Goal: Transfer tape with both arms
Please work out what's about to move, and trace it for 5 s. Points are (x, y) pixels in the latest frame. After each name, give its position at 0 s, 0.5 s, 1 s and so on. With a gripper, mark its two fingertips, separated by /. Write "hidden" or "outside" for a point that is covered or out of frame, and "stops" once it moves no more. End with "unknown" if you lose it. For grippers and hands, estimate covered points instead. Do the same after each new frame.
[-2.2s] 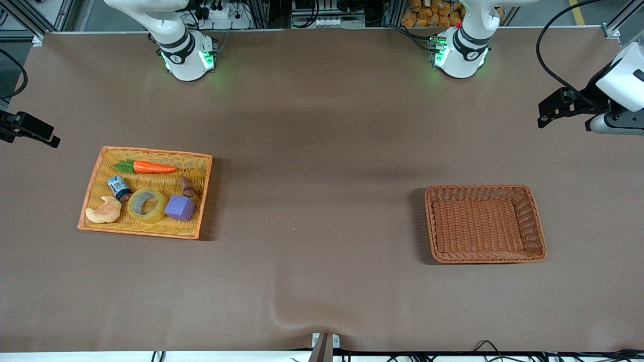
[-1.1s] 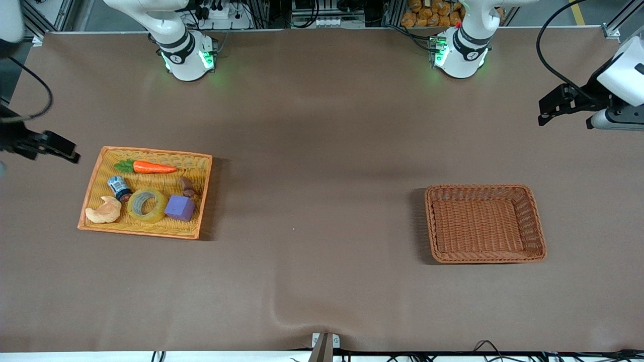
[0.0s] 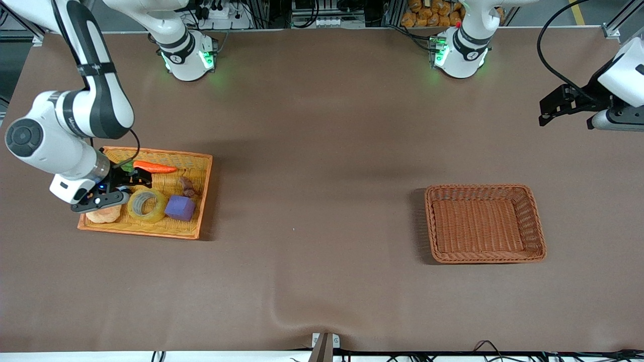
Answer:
yellow tape roll: (147, 205) (147, 205) (147, 205) (147, 206) (147, 206) (140, 201) (169, 194) (259, 198) hidden hidden hidden
robot's left gripper: (542, 123)/(586, 126) (542, 123)/(586, 126) (542, 124)/(586, 126) (549, 130)/(592, 130) (553, 141)/(585, 135) (525, 168)/(555, 163) (482, 179)/(514, 177) (474, 184)/(506, 182) (475, 185)/(507, 183) (455, 198)/(486, 193) (416, 207)/(445, 199)
robot's right gripper: (119, 193)/(148, 185) (130, 198)/(157, 187) (137, 202)/(161, 191) (138, 202)/(162, 191) (149, 199)/(160, 194) (140, 191)/(146, 188) (175, 183)/(182, 181) (268, 196)/(275, 196) (308, 202)/(315, 203) (321, 195)/(328, 196) (300, 208)/(324, 213)

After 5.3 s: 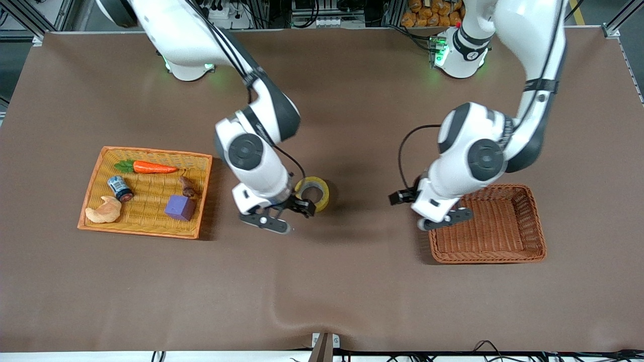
yellow tape roll: (312, 194) (312, 194) (312, 194) (312, 194) (312, 194) (313, 193) (319, 196) (335, 205) (393, 212) (452, 206) (499, 199)
robot's left gripper: (394, 201)/(422, 193) (355, 189)/(382, 181) (323, 194)/(348, 186) (315, 197)/(340, 190) (313, 193)/(338, 188) (320, 194)/(334, 191) (327, 192)/(333, 191) (343, 202)/(350, 200) (403, 212)/(410, 210) (463, 207)/(471, 206) (519, 200)/(527, 199)
robot's right gripper: (277, 206)/(306, 213) (213, 201)/(245, 208) (119, 177)/(155, 184) (51, 154)/(91, 159) (33, 156)/(74, 160) (45, 168)/(86, 170) (41, 168)/(82, 170) (41, 168)/(83, 169) (32, 156)/(75, 158) (33, 162)/(76, 164) (23, 160)/(66, 160)

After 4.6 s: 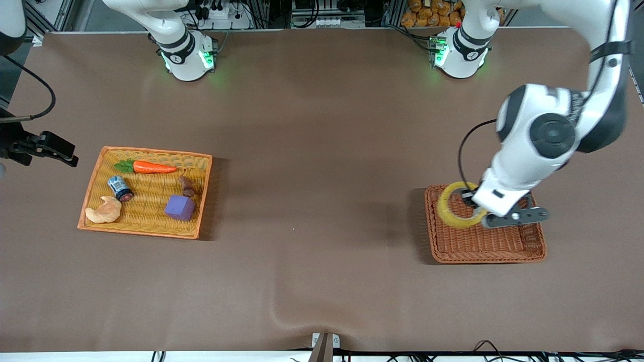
yellow tape roll: (461, 205) (505, 198) (492, 213) (486, 217) (482, 218) (480, 222) stops
robot's left gripper: (472, 206)/(480, 205) (520, 200)/(528, 200) (502, 216)/(510, 217) (498, 221)/(505, 221) (492, 220)/(499, 220) (490, 225)/(500, 225) (490, 232)/(520, 232) (479, 220)/(512, 220) (493, 192)/(530, 191) (510, 161)/(549, 160) (520, 129)/(562, 133)
robot's right gripper: (32, 162)/(75, 163) (23, 160)/(66, 161) (34, 175)/(76, 174) (28, 173)/(70, 174) (34, 168)/(76, 168) (25, 163)/(68, 163) (29, 165)/(72, 166) (29, 155)/(71, 157) (19, 155)/(61, 157) stops

